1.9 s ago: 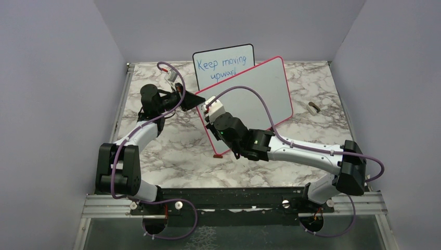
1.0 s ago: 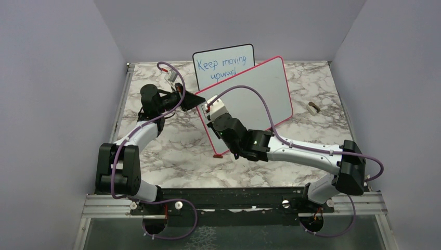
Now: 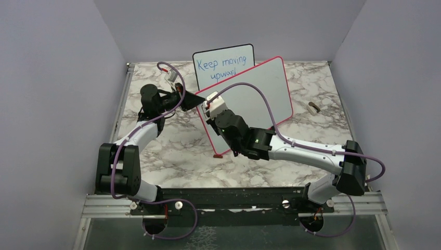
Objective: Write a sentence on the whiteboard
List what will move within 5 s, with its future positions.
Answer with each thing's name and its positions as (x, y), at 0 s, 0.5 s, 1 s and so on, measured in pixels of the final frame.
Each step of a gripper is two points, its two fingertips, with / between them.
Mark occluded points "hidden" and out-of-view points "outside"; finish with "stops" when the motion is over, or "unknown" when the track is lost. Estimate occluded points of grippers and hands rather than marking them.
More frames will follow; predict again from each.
white marker pen: (209, 115) (208, 115) (208, 115) (209, 115) (210, 116) (211, 116) (217, 118) stops
robot's right gripper: (213, 114)/(215, 113) (213, 113)/(215, 112) (213, 113)/(216, 111) (215, 115)/(217, 114) (216, 119)/(218, 118) (217, 122)/(219, 120) (220, 122)/(222, 120) (222, 117)/(225, 115) stops

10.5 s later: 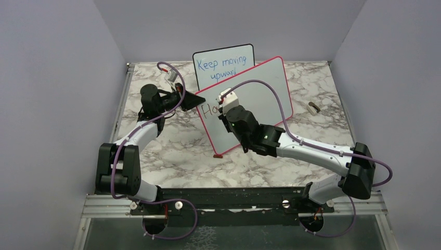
robot's right gripper: (224, 113)/(227, 112) (224, 113)/(226, 112) (226, 118)/(228, 116) (227, 123)/(229, 121) (227, 120)/(229, 119) (225, 113)/(228, 112) (225, 112)/(227, 111) (226, 111)/(228, 110) (228, 113)/(231, 111) (229, 115)/(231, 114) (227, 117)/(229, 116)

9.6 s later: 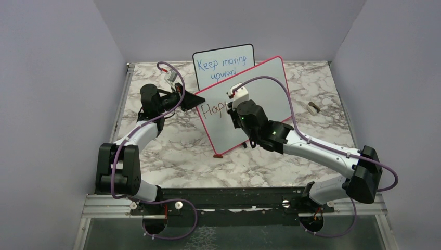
white marker pen: (231, 106) (232, 104) (235, 105) (236, 106) (234, 107) (235, 108) (240, 107) stops
robot's right gripper: (232, 109)/(234, 108) (233, 108)/(235, 106) (235, 108)/(238, 107) (235, 112)/(237, 111) (233, 113)/(235, 112) (233, 113)/(235, 112) (240, 108)/(242, 107) (239, 104)/(242, 103) stops

